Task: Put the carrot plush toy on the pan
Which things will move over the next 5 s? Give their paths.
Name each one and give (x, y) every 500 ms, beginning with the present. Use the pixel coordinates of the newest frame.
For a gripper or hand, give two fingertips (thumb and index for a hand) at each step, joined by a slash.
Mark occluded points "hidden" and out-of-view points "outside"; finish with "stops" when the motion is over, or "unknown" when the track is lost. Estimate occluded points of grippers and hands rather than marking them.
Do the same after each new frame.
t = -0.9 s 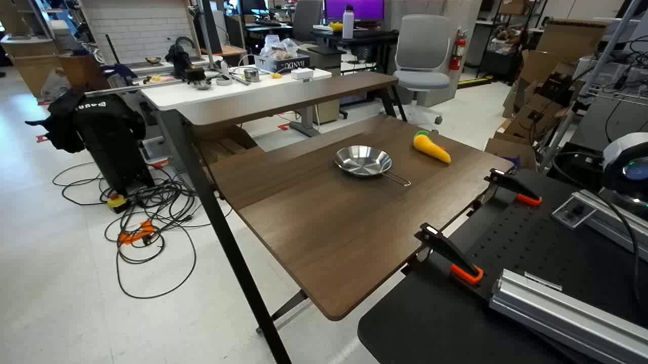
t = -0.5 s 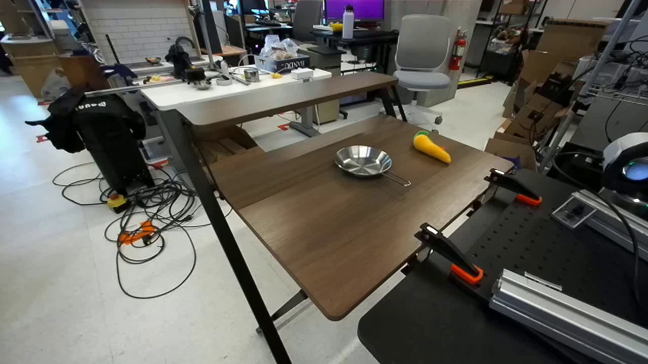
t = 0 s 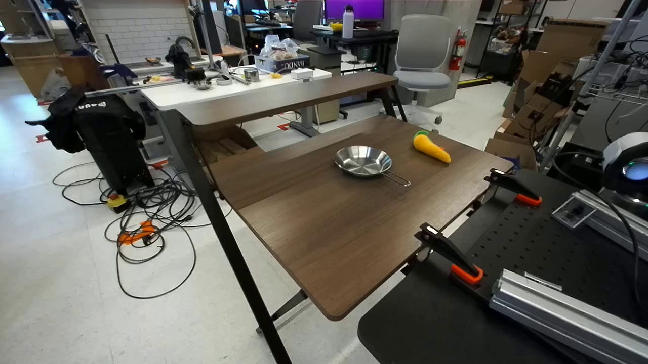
orange carrot plush toy: (430, 147) (430, 147) (430, 147) (430, 147) (430, 147) (430, 147) (430, 147) (430, 147) (428, 143) (424, 137) (407, 121)
human hand: outside (633, 32)/(627, 51) (595, 45)/(592, 62) (561, 66)/(561, 82) (541, 87)/(545, 102) (536, 99)/(537, 114) (539, 106)/(537, 121) (549, 104)/(544, 118) (566, 88)/(561, 103) (586, 66)/(582, 81) (581, 55)/(579, 71)
gripper: outside (540, 43)/(509, 48) (517, 67)/(485, 73) (491, 81)/(461, 87) (471, 102)/(443, 110) (456, 116)/(431, 127) (443, 131)/(420, 143) (435, 140)/(422, 147) (428, 141)/(425, 142) (423, 135)/(421, 136) (407, 115)/(405, 116)

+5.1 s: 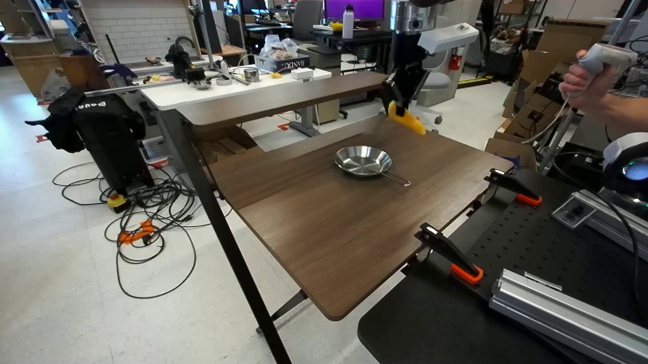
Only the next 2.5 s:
orange carrot plush toy: (405, 118) (390, 121) (379, 127) (374, 143) (367, 160) (367, 160)
human hand: (580, 54)/(578, 70) (568, 61)/(567, 78) (558, 69)/(558, 87) (556, 69)/(558, 89) (570, 62)/(571, 80) (608, 42)/(604, 62)
gripper: (403, 114)/(401, 114) (385, 115)/(383, 116) (376, 121)/(374, 122) (380, 128)/(368, 134) (386, 120)/(363, 132) (386, 112)/(362, 123)

